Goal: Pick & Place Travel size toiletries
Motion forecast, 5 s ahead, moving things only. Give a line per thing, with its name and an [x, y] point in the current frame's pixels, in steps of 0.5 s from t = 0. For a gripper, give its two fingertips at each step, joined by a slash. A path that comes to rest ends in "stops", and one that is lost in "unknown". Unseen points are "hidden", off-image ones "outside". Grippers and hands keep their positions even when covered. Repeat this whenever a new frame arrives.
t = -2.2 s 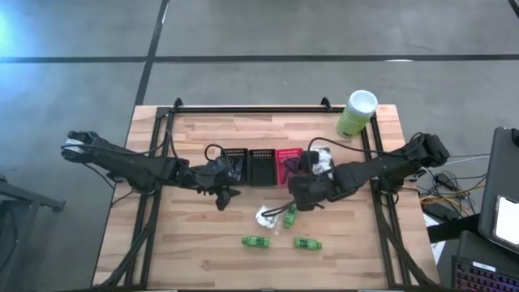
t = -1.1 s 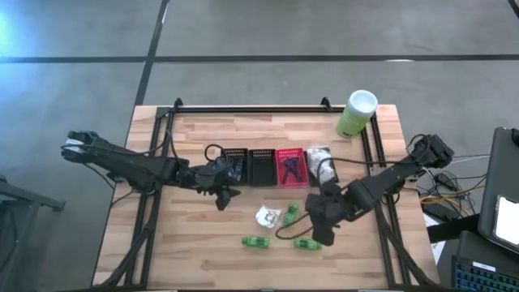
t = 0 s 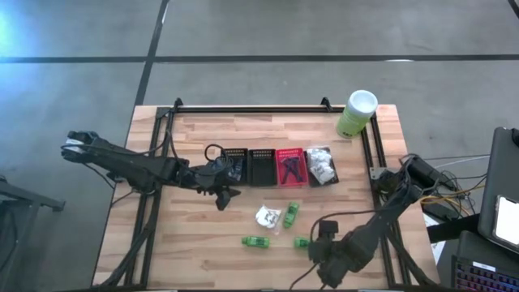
robot's right gripper: [318, 261]/[317, 241] [295, 246]/[306, 231] [300, 254]/[304, 236] [302, 259]/[307, 238] [301, 256]/[304, 236] [304, 250]/[313, 235] [306, 250]/[320, 245] [304, 254]/[308, 241] [307, 252]/[308, 237] [308, 254]/[309, 239] [309, 249]/[310, 242]

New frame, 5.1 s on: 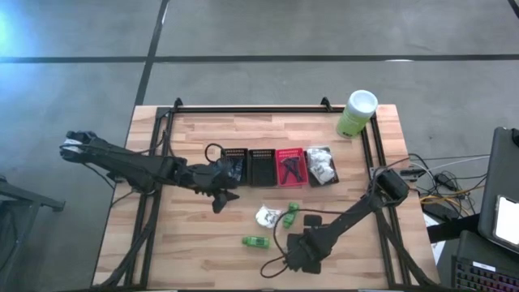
small green bottle: hidden [288, 215] [267, 164] [269, 152] [268, 152] [267, 153] hidden [267, 152] hidden hidden hidden
robot's left gripper: [237, 187]/[239, 196] [212, 165]/[213, 174] [205, 159]/[208, 167] [210, 164]/[212, 171] [213, 161]/[213, 167] [217, 165]/[217, 172] [217, 168]/[217, 175] [217, 168]/[217, 176] [220, 171]/[220, 178] [224, 172]/[224, 180] [224, 172]/[224, 180]
robot's right gripper: [309, 247]/[310, 241] [300, 218]/[298, 211] [274, 166]/[270, 161] [270, 155]/[265, 151] [270, 157]/[265, 153] [268, 158]/[262, 153] [270, 158]/[262, 150] [271, 159]/[262, 147] [274, 157]/[284, 146] [271, 157]/[282, 152] [267, 154]/[276, 151]

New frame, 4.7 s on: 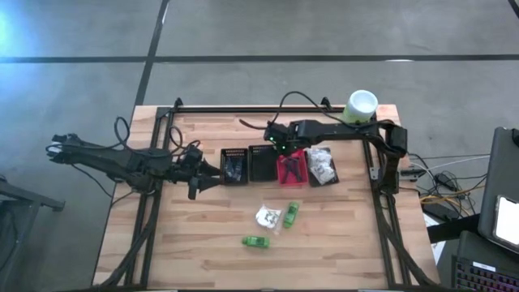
robot's right gripper: [272, 157]/[281, 153] [266, 155]/[276, 152] [264, 152]/[272, 150] [266, 154]/[270, 152] [264, 163]/[265, 159] [268, 168]/[268, 164] [269, 170]/[270, 166] [269, 168]/[270, 161] [265, 158]/[267, 148] [297, 193]/[296, 184] [300, 210]/[297, 201]

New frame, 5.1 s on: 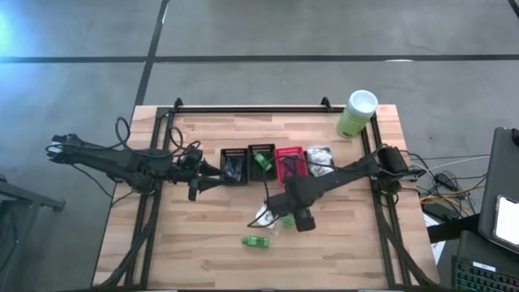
small green bottle: [290, 215] [290, 215] hidden hidden hidden hidden hidden hidden [259, 168] stops
robot's right gripper: [299, 210]/[296, 201] [301, 216]/[299, 207] [296, 215]/[290, 205] [296, 218]/[286, 206] [297, 218]/[287, 208] [296, 221]/[294, 215] [270, 186]/[275, 183] [253, 163]/[259, 164] [254, 164]/[262, 164] [257, 176]/[266, 170] [275, 207]/[280, 197]

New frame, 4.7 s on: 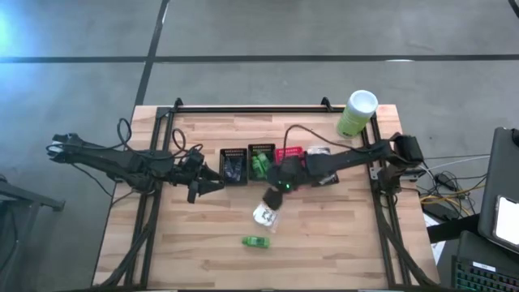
small green bottle: [255, 242] [255, 242] [255, 242] [255, 242] [255, 242] [255, 242] [255, 242] [255, 242] hidden [269, 209] [271, 173]
robot's right gripper: [266, 194]/[273, 185] [274, 212]/[279, 202] [275, 227]/[278, 215] [268, 235]/[270, 222] [260, 253]/[259, 234] [260, 255]/[259, 235] [259, 251]/[260, 236] [261, 248]/[262, 240] [270, 239]/[272, 231] [276, 221]/[281, 215] [275, 185]/[282, 183]

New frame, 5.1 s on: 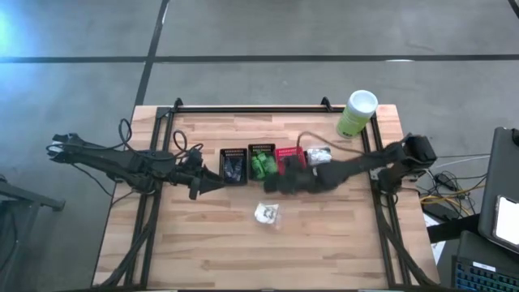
small green bottle: [271, 166] [266, 153] [263, 163] stops
robot's left gripper: [224, 178]/[225, 184] [224, 178]/[225, 184] [224, 179]/[225, 184] [224, 179]/[225, 184] [224, 179]/[225, 184] [224, 174]/[225, 179] [227, 178]/[229, 183] [244, 202]/[246, 213] [251, 220]/[251, 226] [263, 216]/[263, 216] [257, 215]/[257, 215]
robot's right gripper: [270, 179]/[277, 178] [266, 161]/[273, 161] [260, 165]/[268, 164] [257, 180]/[268, 175] [274, 221]/[282, 211] [283, 220]/[290, 218] [287, 229]/[291, 228] [288, 232]/[296, 230] [293, 238]/[296, 237] [291, 234]/[294, 233] [281, 226]/[288, 226]

